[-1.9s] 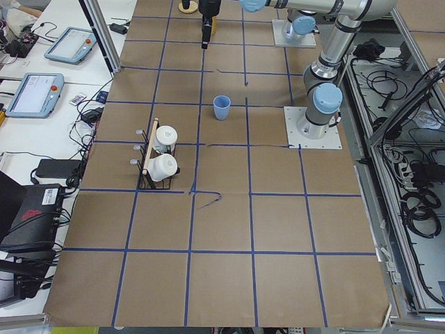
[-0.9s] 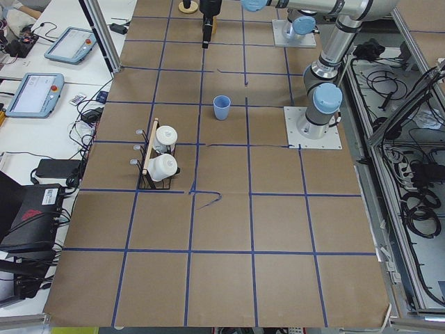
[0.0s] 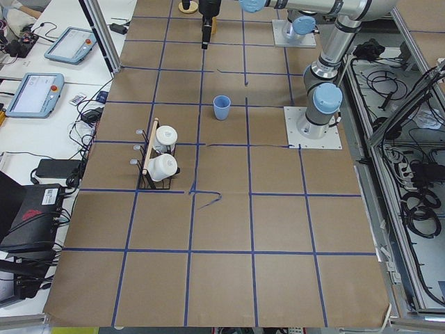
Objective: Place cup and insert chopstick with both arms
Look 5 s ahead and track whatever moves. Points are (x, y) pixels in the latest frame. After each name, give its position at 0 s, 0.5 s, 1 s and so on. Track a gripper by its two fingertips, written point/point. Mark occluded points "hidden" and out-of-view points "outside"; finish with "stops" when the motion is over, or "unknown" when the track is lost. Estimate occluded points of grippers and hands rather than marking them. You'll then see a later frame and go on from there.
light blue cup: (222, 107) (222, 107) (222, 107) (222, 107) (222, 107) (221, 108) (217, 99) (213, 89) (209, 78) (206, 68) (203, 61)
right gripper: (204, 49)/(205, 45) (204, 49)/(205, 45) (204, 49)/(204, 45) (208, 66)/(208, 61) (214, 85)/(213, 79) (224, 112)/(222, 104) (221, 105)/(219, 97) (216, 93)/(215, 86) (212, 81)/(211, 75) (210, 70)/(208, 64) (208, 62)/(206, 57)

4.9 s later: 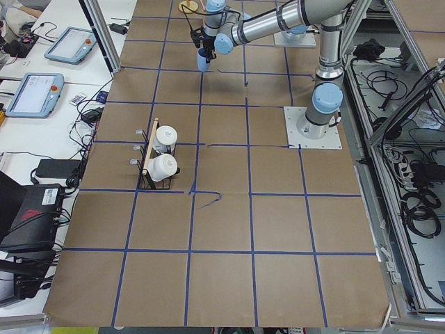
pink chopstick: (204, 9) hidden hidden hidden (190, 24) (191, 33) (193, 46) (194, 53) stops
right gripper: (209, 62)/(207, 57) (208, 63)/(206, 59) (202, 60)/(203, 55) (199, 54)/(202, 50) (202, 49)/(203, 45) (204, 48)/(205, 44) stops
left gripper: outside outside outside outside (185, 8)/(187, 7) (186, 12)/(188, 11) (188, 19)/(190, 16) (188, 23)/(191, 19) outside outside outside

